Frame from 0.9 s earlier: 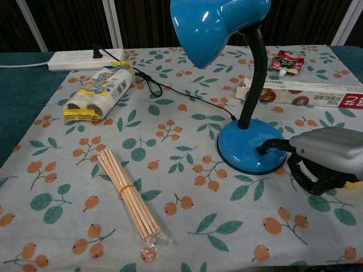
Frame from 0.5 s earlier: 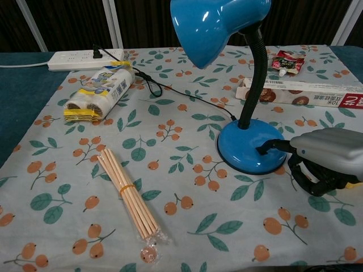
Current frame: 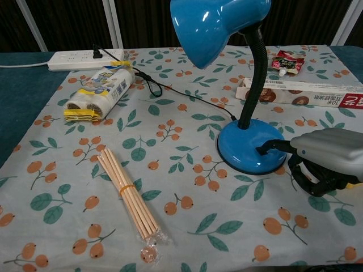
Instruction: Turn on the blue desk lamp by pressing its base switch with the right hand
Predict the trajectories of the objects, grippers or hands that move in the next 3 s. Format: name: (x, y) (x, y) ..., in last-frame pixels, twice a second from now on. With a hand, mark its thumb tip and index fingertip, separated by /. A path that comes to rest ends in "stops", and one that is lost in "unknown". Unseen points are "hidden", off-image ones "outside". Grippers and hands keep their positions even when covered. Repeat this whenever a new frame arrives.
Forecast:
right robot hand: (314, 191)/(259, 151) (313, 191)/(259, 151) (314, 192)/(259, 151) (317, 190)/(262, 145) (328, 162)/(273, 113) outside outside

